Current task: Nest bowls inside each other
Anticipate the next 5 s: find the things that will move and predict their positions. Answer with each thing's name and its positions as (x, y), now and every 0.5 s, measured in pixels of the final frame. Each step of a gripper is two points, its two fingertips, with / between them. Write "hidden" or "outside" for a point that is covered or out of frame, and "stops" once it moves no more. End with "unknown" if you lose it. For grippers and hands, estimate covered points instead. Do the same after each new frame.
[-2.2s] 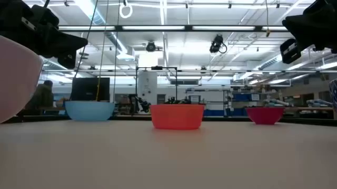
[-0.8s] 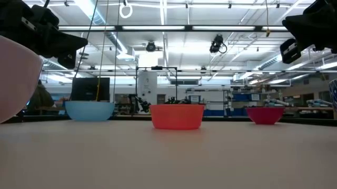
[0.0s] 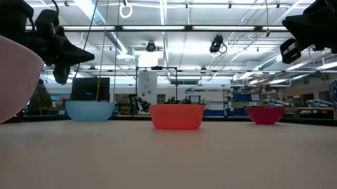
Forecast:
robot's left gripper: (93, 56)/(93, 56) (88, 57)/(89, 57) (90, 60)/(95, 52) (80, 61)/(87, 58) (71, 63)/(79, 61) (63, 65)/(71, 64) (58, 86)/(65, 86) (69, 84)/(75, 84) (82, 91)/(87, 91) (86, 105)/(88, 106) (110, 94)/(110, 94)
robot's right gripper: (286, 21)/(283, 24) (272, 32)/(272, 34) (253, 62)/(254, 64) (190, 60)/(195, 67) (127, 75)/(135, 82) (120, 88)/(128, 94) (118, 92)/(125, 98) (114, 94)/(121, 101) (114, 104)/(122, 111) (119, 89)/(126, 97) (159, 74)/(167, 76)

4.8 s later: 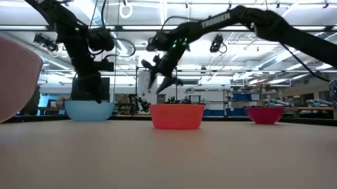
light blue bowl: (90, 111) (90, 111) (90, 111) (95, 106) (118, 86) (134, 73) (136, 69) (142, 61) (146, 64) (109, 39) (59, 29)
robot's left gripper: (101, 102)/(101, 102) (110, 84)/(110, 85) (96, 95)/(100, 96) (95, 112)/(95, 112) (110, 87)/(110, 87) (118, 79)/(118, 79) (120, 75)/(120, 75) (124, 71)/(124, 71) (131, 68)/(131, 68) (105, 15)/(103, 7) (100, 9)/outside
robot's right gripper: (148, 89)/(156, 92) (169, 58)/(176, 61) (169, 65)/(177, 69) (167, 65)/(174, 68) (175, 65)/(181, 68) (164, 60)/(168, 62) (152, 52)/(157, 56) (150, 55)/(155, 58) (159, 66)/(160, 66) (144, 66)/(144, 66) (61, 35)/(62, 37)

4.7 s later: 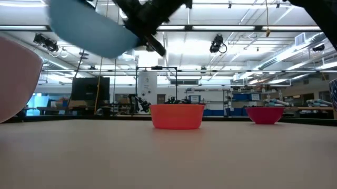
light blue bowl: (94, 29) (37, 29) hidden (61, 30) (151, 88) (156, 100) (135, 97) (95, 63) (48, 15) (38, 19) (34, 26)
orange bowl: (177, 117) (177, 117) (177, 117) (177, 117) (206, 116) (213, 116) stops
large pale pink bowl: (17, 78) (17, 78) (17, 78) (22, 79) (24, 80) (24, 80) (24, 80) (22, 81) (17, 82) stops
robot's left gripper: (96, 11)/(94, 2) (100, 12)/(101, 0) (96, 18)/(98, 4) (95, 24)/(98, 11) (102, 38)/(106, 30) (97, 43)/(101, 35) (94, 45)/(97, 38) (93, 44)/(96, 37) (89, 44)/(93, 38) (88, 43)/(92, 36) (102, 32)/(106, 22)
robot's right gripper: (113, 51)/(114, 52) (37, 43)/(38, 44) (16, 49)/(39, 67) (102, 38)/(121, 53) (113, 49)/(127, 59) (169, 80)/(175, 84) (166, 111)/(173, 113) (118, 71)/(119, 72) (64, 4)/(65, 6) (61, 30)/(62, 31) (63, 40)/(64, 41)

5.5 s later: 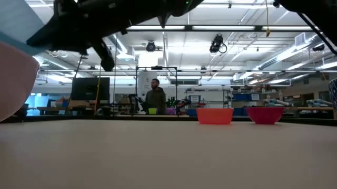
light blue bowl: (17, 37) (12, 59) hidden hidden hidden hidden hidden hidden hidden (21, 59) (21, 60)
orange bowl: (215, 116) (215, 116) (215, 116) (215, 116) (215, 116) (215, 116) (215, 116) (215, 116) (215, 116) (215, 116) (208, 113)
large pale pink bowl: (16, 81) (16, 81) (16, 81) (16, 81) (16, 81) (16, 81) (16, 81) (16, 81) (16, 81) (22, 83) (26, 85)
robot's left gripper: (115, 16)/(118, 3) (111, 21)/(114, 8) (88, 44)/(93, 35) (53, 72)/(55, 64) (99, 64)/(102, 56) (147, 55)/(149, 45) (147, 40)/(150, 28) (84, 42)/(93, 25) (26, 56)/(36, 45) outside (14, 55)/(25, 47)
robot's right gripper: (30, 40)/(31, 41) (25, 36)/(48, 55) (125, 36)/(140, 48) (197, 30)/(205, 35) (240, 58)/(250, 59) (280, 68)/(288, 77) (296, 87)/(291, 98) (251, 99)/(241, 108) (198, 67)/(204, 81) (209, 90)/(220, 93) (225, 107)/(235, 107)

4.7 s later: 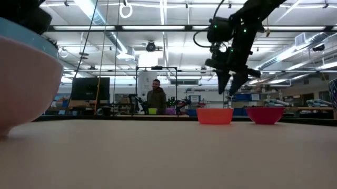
orange bowl: (215, 116) (203, 112) (162, 65) (68, 19) (24, 35) hidden hidden hidden hidden hidden hidden
dark blue patterned bowl: (334, 97) (334, 97) (334, 97) (334, 97) (334, 97) (334, 97) (334, 97) (334, 97) (334, 97) (282, 33) (162, 34)
robot's left gripper: outside (45, 42)/(54, 33) (54, 32)/(59, 29) (55, 27)/(57, 23) (55, 21)/(56, 16) (58, 20)/(59, 15) outside outside outside outside outside
robot's right gripper: (219, 95)/(229, 97) (227, 118)/(235, 118) (167, 85)/(168, 85) (79, 26)/(79, 26) (36, 51)/(41, 55) (42, 50)/(59, 62) (147, 15)/(157, 22) (335, 36)/(331, 45) outside (279, 71)/(279, 73) (100, 30)/(102, 32)

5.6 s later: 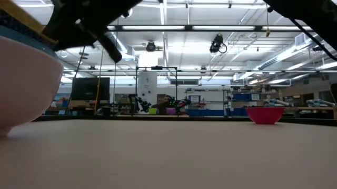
crimson bowl: (265, 115) (265, 115) (265, 115) (265, 115) (265, 115) (257, 115) (207, 91) (109, 35) (66, 27) (38, 30) (16, 33)
robot's left gripper: (96, 3)/outside (95, 4)/outside (93, 5)/outside (107, 20)/(111, 16) (130, 36)/(136, 32) (134, 38)/(140, 33) (119, 22)/(123, 16) (102, 21)/(105, 15) (90, 18)/(91, 12) (82, 18)/(83, 11) (86, 15)/(87, 8)
robot's right gripper: (34, 50)/(37, 52) (29, 59)/(48, 72) (139, 44)/(151, 49) (222, 89)/(227, 88) (255, 109)/(259, 108) (249, 115)/(251, 115) (209, 90)/(210, 91) (111, 12)/(112, 14) outside outside/(5, 11) outside/(45, 3)

